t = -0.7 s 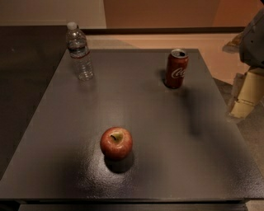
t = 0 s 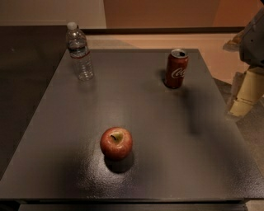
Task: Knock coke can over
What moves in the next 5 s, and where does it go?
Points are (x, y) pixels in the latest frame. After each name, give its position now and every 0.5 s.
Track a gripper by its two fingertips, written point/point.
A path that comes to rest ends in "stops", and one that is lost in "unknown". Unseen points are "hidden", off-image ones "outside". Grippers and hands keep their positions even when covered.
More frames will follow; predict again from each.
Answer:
robot gripper: (231, 117)/(226, 47) (213, 101)/(219, 40) (202, 90)/(213, 37) (194, 84)/(207, 38) (187, 83)/(201, 42) (181, 81)/(195, 44) (176, 80)/(188, 47) (173, 76)/(181, 53) (173, 72)/(179, 57) (174, 71)/(179, 57) (175, 74)/(179, 59)

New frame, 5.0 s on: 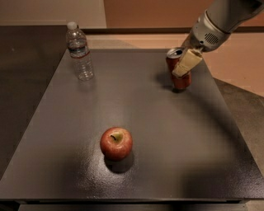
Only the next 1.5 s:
red coke can: (179, 68) (176, 72) (173, 75) (170, 77)
robot gripper: (175, 74)/(179, 59) (173, 79)/(176, 63) (170, 82)/(172, 66) (167, 85)/(169, 68)

